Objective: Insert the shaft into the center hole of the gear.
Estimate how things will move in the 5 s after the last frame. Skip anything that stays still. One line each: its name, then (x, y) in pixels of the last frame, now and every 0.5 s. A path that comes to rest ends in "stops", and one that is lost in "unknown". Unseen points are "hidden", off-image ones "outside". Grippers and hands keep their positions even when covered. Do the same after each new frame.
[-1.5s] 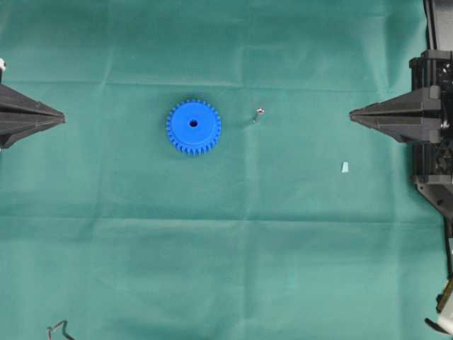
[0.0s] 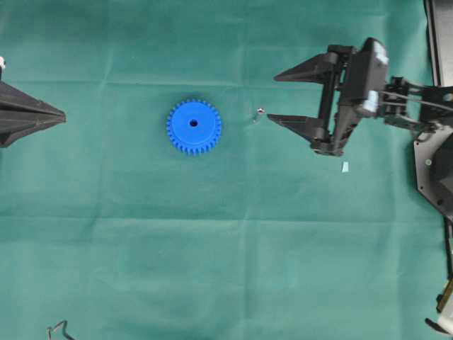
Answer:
small metal shaft: (259, 114) (259, 114) (259, 114) (259, 114) (246, 112) (230, 110) (214, 108) (203, 107) (198, 113) (195, 113) (191, 116)
robot's right gripper: (284, 97) (272, 104) (270, 106) (268, 114) (271, 112) (275, 106) (230, 107) (212, 105) (207, 111) (204, 110) (199, 115)

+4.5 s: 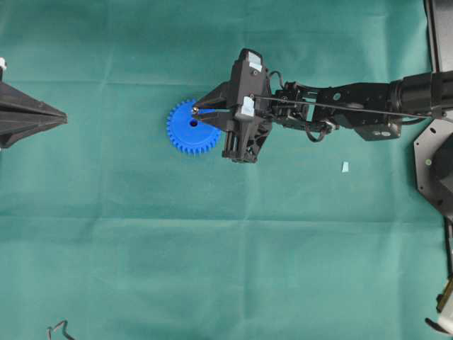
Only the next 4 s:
small metal shaft: (195, 113) (191, 116) (188, 115) (192, 120) stops
robot's right gripper: (204, 110) (199, 115) (195, 113) (199, 119) (201, 121) (201, 120) (212, 106) (241, 98) (311, 94)

